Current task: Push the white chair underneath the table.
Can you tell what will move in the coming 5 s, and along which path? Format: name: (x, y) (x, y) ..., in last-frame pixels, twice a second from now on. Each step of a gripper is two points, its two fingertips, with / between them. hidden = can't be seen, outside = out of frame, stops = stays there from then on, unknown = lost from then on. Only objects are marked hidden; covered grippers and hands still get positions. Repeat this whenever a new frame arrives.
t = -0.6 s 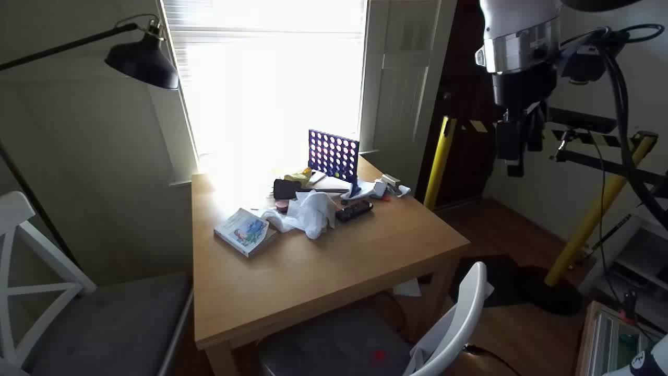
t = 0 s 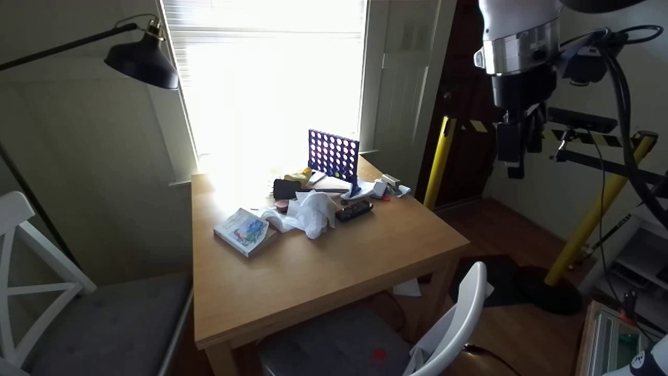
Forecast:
gripper: (534, 151)/(516, 176) (510, 198)/(509, 228) (510, 245)/(516, 275) (511, 263)/(517, 297) (511, 344)/(510, 373) outside outside outside outside outside outside

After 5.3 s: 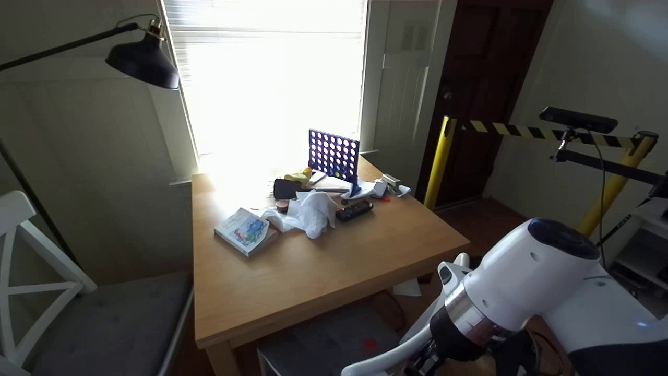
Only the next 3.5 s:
white chair with gray cushion: (376, 338) (367, 333) (358, 327) (349, 321) (337, 316) stops
gripper: (410, 375)/(410, 375) (394, 349)/(394, 349) (378, 322)/(378, 322) (356, 307)/(356, 307) (331, 306)/(331, 306) (340, 320)/(340, 320) (417, 359)/(412, 365) (460, 267)/(445, 286)

